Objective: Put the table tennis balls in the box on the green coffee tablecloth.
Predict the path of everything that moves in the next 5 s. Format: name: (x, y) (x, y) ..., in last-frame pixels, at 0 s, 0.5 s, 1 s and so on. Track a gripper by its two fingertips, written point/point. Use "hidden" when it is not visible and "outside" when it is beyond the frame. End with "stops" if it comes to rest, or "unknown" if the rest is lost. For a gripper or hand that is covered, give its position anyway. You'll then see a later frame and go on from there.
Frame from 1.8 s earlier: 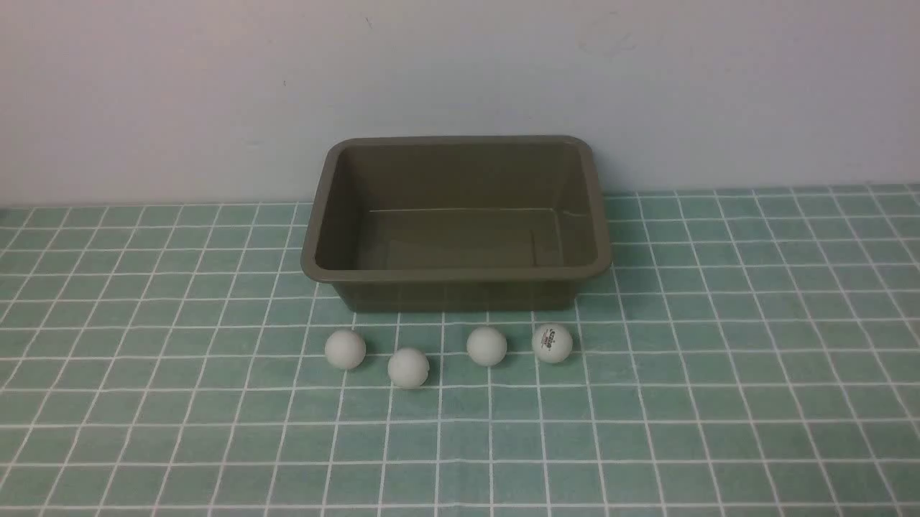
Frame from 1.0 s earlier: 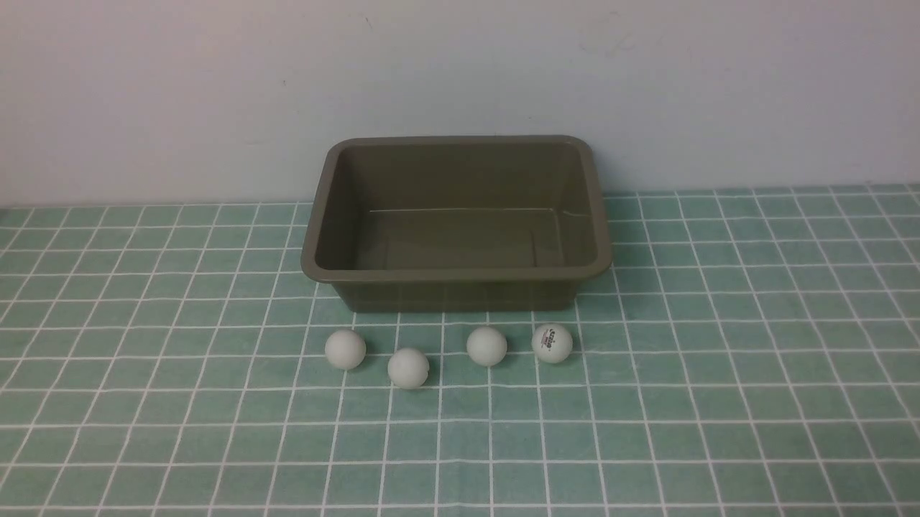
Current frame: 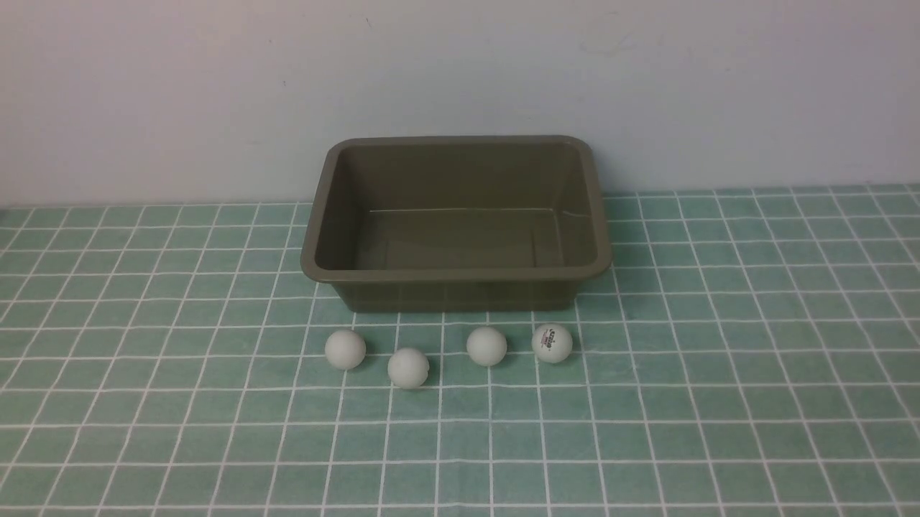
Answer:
robot's left gripper: outside outside outside outside/(31, 463) outside/(24, 449) (49, 456)/(92, 462) (114, 342)/(165, 372) (203, 315)/(251, 343) (254, 307)/(295, 320) (278, 321)/(315, 328) (314, 328)/(352, 338)
robot's right gripper: outside outside outside outside outside outside outside outside (911, 426)/outside (918, 404)/outside (916, 400)/outside

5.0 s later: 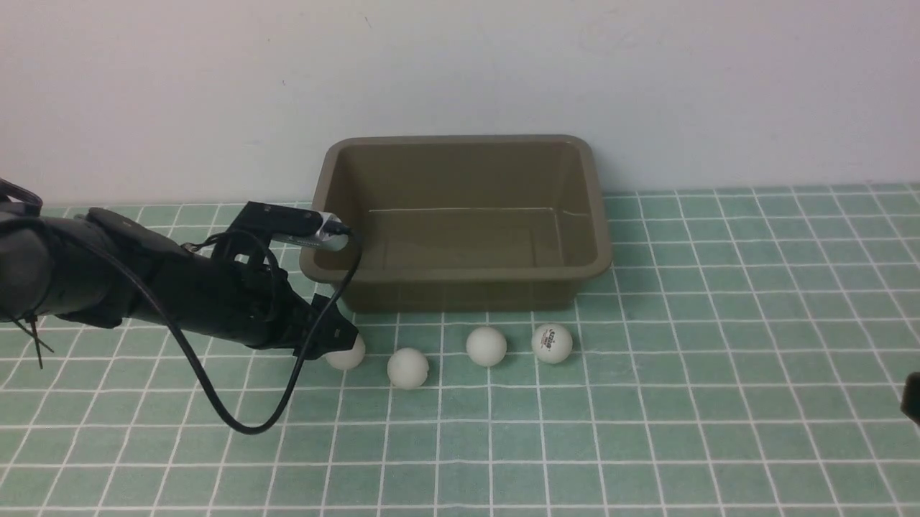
white table tennis ball: (345, 349) (345, 349) (345, 349) (353, 351) (363, 350) (359, 343) hidden hidden hidden (385, 307) (373, 226)
white table tennis ball: (408, 368) (408, 368) (408, 368) (408, 368) (408, 368) (408, 368) (408, 368) (408, 368) (411, 371) (423, 381) (446, 382)
robot's left gripper: (314, 328)/(352, 338) (318, 330)/(355, 341) (326, 329)/(362, 341) (329, 335)/(364, 349) (346, 330)/(382, 347) (345, 329)/(373, 343) (347, 344)/(373, 356) (347, 333)/(386, 346) (350, 331)/(377, 340) (380, 322)/(405, 332) (369, 203)/(396, 220)
robot's right gripper: (916, 400)/outside outside outside outside outside outside outside outside outside outside outside

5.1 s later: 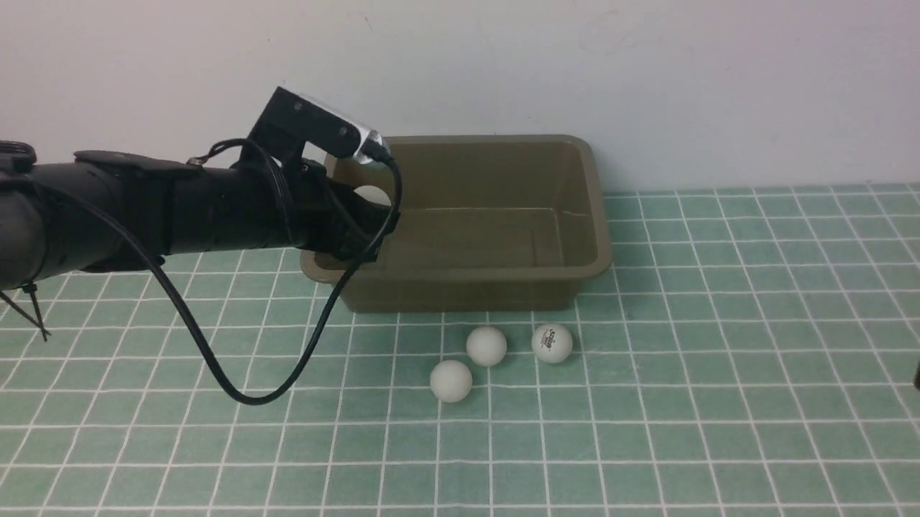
white table tennis ball: (369, 205) (383, 239) (376, 218) (374, 208) stops
white table tennis ball: (450, 381) (434, 366) (430, 369) (428, 373) (430, 373) hidden hidden (455, 263) (402, 252) (372, 240) (377, 243)
robot's left gripper: (375, 199)/(400, 219) (356, 181)/(395, 203) (364, 244)/(392, 261) (370, 388)/(401, 395) (406, 336)/(447, 353) (414, 365)/(457, 381) (428, 334)/(457, 346) (449, 224)/(480, 244) (373, 169)/(408, 190) (360, 151)/(399, 168) (227, 347)/(254, 359)
robot's right gripper: outside outside outside outside outside outside outside (916, 403)/outside (915, 404)/outside (916, 404)/outside (801, 407)/(834, 376)

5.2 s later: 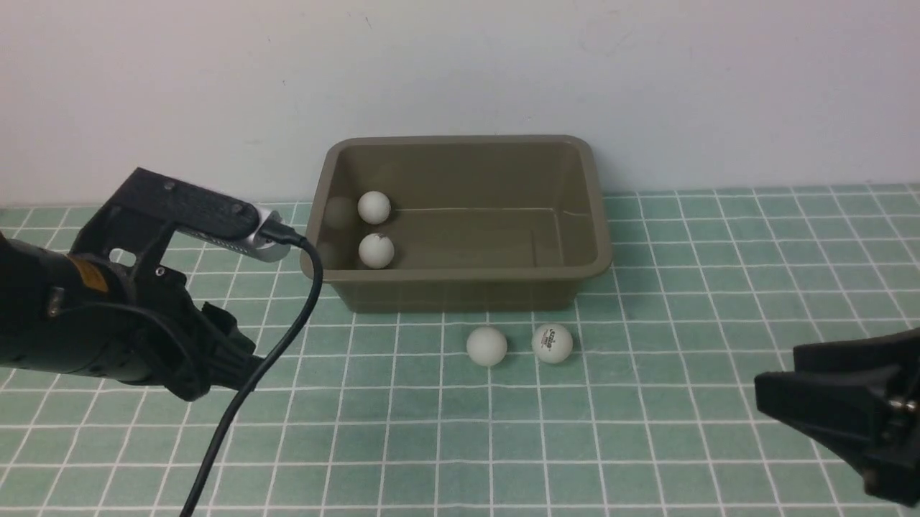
white table tennis ball: (377, 251) (374, 271) (378, 279) hidden (433, 281) (419, 282) (398, 283) (401, 282) stops
white table tennis ball with logo: (552, 343) (552, 343) (552, 343) (552, 343) (552, 343) (551, 308) (548, 202) (522, 198) (495, 230) (467, 264) (452, 280)
robot's left gripper: (219, 346)/(247, 358) (248, 341)/(275, 351) (252, 338)/(279, 348) (253, 338)/(280, 348) (253, 338)/(280, 348) (253, 338)/(280, 348) (253, 338)/(280, 348) (257, 340)/(284, 350) (258, 346)/(285, 356) (258, 337)/(286, 347) (258, 337)/(286, 347)
robot's right gripper: (760, 395)/(791, 372) (634, 332)/(664, 313) (558, 328)/(592, 311) (553, 356)/(587, 343) (536, 357)/(569, 346) (546, 336)/(572, 324) (540, 226)/(569, 211) (509, 209)/(535, 201) (531, 186)/(565, 164) (584, 289)/(601, 275) (693, 252)/(713, 229)

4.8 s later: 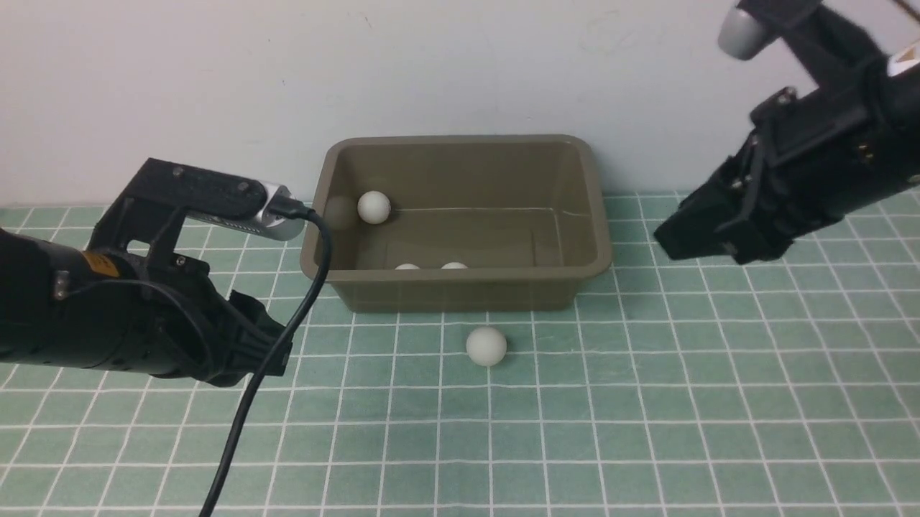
white table tennis ball: (486, 346) (486, 346) (486, 346) (486, 346) (486, 346) (485, 345) (483, 343) (493, 312) (516, 253) hidden hidden
robot's right gripper: (686, 244)/(706, 222) (602, 216)/(620, 200) (513, 359)/(541, 338) (506, 361)/(541, 348) (475, 358)/(515, 345) (458, 360)/(497, 344) (469, 354)/(496, 342) (489, 325)/(514, 310) (515, 245)/(543, 228) (515, 208)/(544, 195) (608, 48)/(659, 16)

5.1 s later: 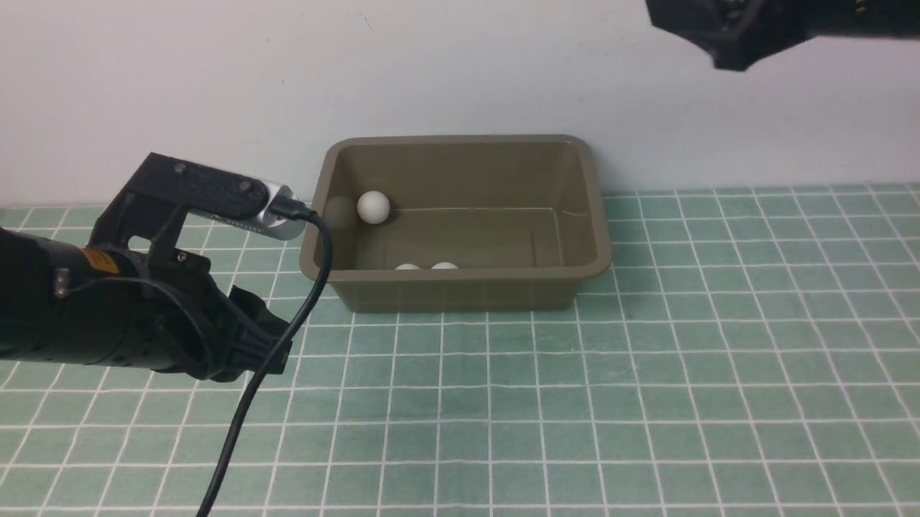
robot's left gripper: (259, 330)/(286, 340) (259, 330)/(286, 340) (259, 328)/(286, 340) (262, 327)/(289, 338) (264, 309)/(291, 319) (312, 279)/(339, 278) (297, 220)/(324, 220) (134, 119)/(173, 144) (24, 353)/(71, 387) (31, 425)/(76, 445) (35, 474)/(76, 482)
robot's right gripper: (658, 8)/outside outside (894, 370)/outside outside outside stops

